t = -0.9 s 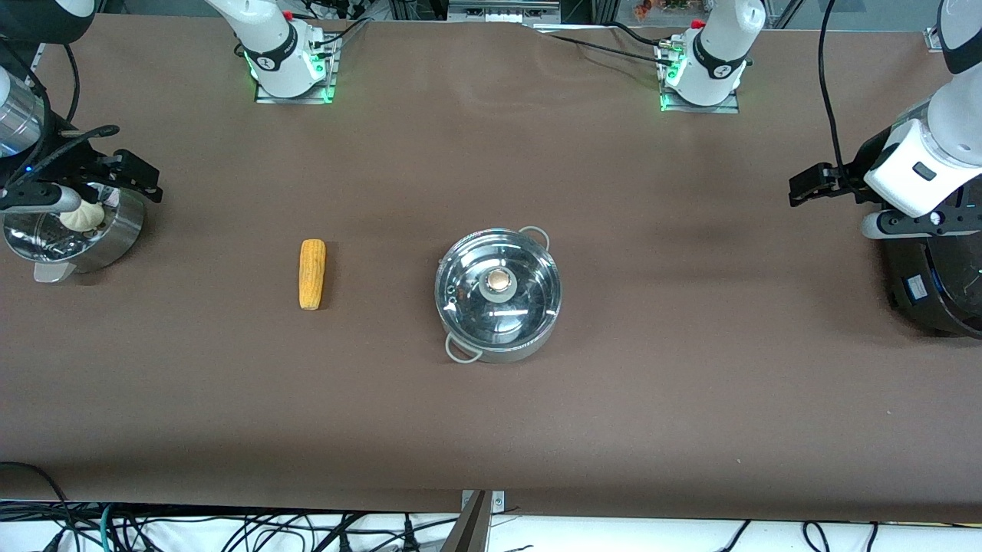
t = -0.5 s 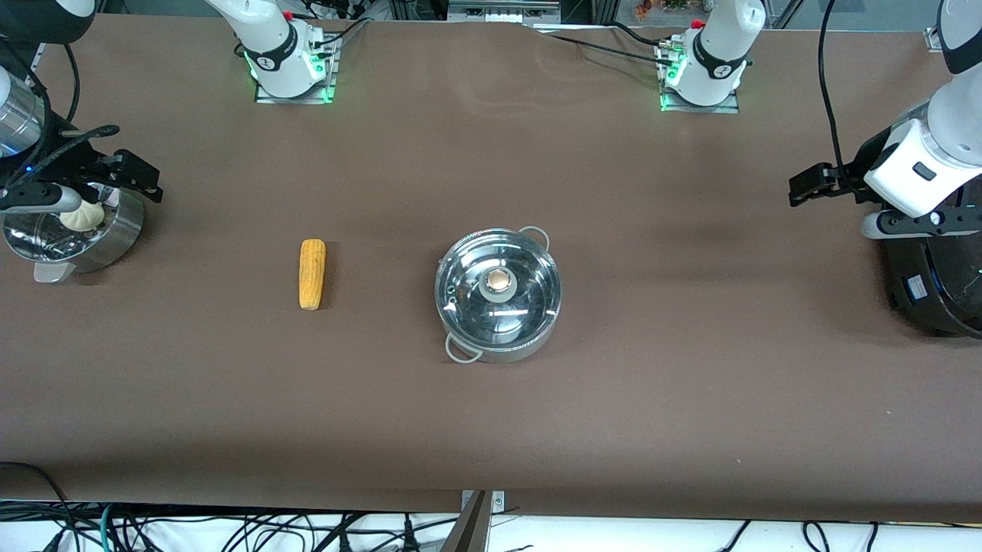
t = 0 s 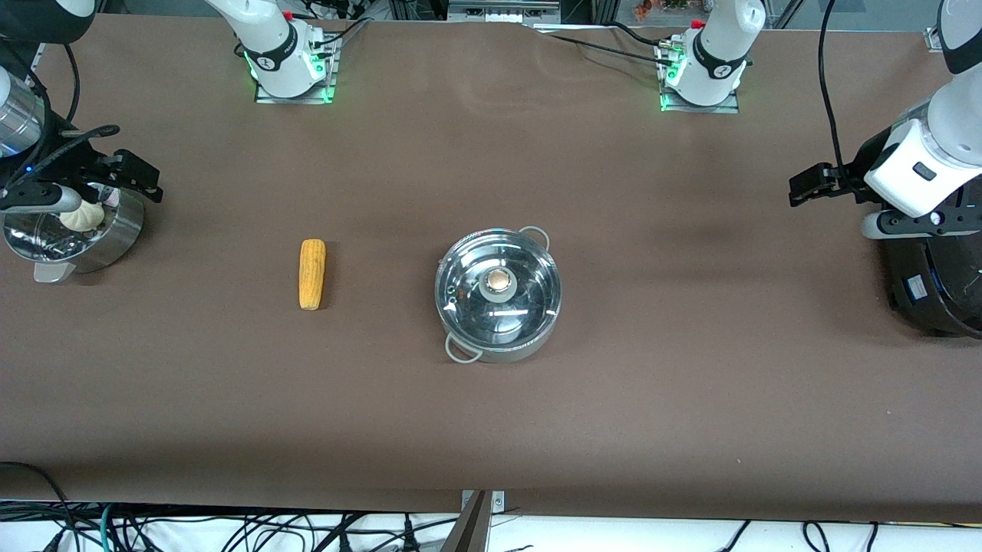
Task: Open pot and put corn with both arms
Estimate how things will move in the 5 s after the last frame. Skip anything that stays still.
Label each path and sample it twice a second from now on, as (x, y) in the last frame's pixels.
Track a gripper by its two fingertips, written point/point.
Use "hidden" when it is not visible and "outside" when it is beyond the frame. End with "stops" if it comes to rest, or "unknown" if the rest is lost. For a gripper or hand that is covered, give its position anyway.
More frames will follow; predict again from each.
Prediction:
yellow corn cob: (311, 274) (311, 274) (311, 274) (311, 274) (311, 274) (311, 277) (302, 278) (291, 262) (304, 244) (393, 250) (501, 274)
glass pot lid with knob: (497, 288) (497, 288) (497, 288) (497, 288) (497, 288) (497, 288) (497, 288) (497, 288) (528, 287) (656, 273) (744, 254)
robot's left gripper: (793, 200)/(853, 197) (791, 200)/(852, 197) (786, 201)/(847, 198) (618, 243)/(671, 235) (493, 278)/(540, 265) (477, 287)/(522, 274) (478, 289)/(515, 277) (484, 289)/(507, 282) (500, 287)/(525, 279) (648, 270)/(676, 268) (743, 249)/(768, 251)
robot's right gripper: (99, 198)/(157, 197) (99, 199)/(158, 198) (158, 220)/(211, 216) (247, 261)/(291, 260) (286, 267)/(325, 268) (303, 271)/(320, 271) (297, 272)/(310, 273) (278, 258)/(294, 258) (293, 237)/(308, 237) (384, 244)/(398, 245) (498, 266)/(511, 267)

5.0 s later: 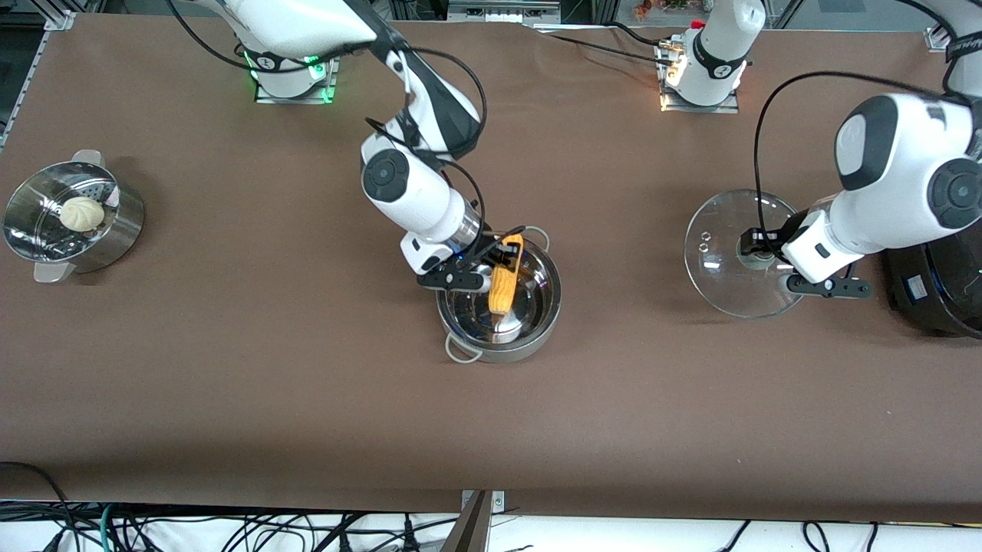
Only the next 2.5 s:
yellow corn cob: (505, 274) (504, 298) (509, 297) (503, 292) (498, 289) (496, 288)
glass pot lid with knob: (747, 253) (729, 262) (718, 271) stops
robot's left gripper: (743, 250)/(768, 252) (720, 260)/(741, 262) (714, 265)/(735, 268) (713, 264)/(754, 269) (778, 226)/(832, 234) (831, 190)/(896, 192)
robot's right gripper: (499, 268)/(512, 268) (487, 288)/(509, 289) (452, 287)/(495, 288) (337, 275)/(387, 277) (152, 245)/(206, 252) (72, 204)/(133, 207)

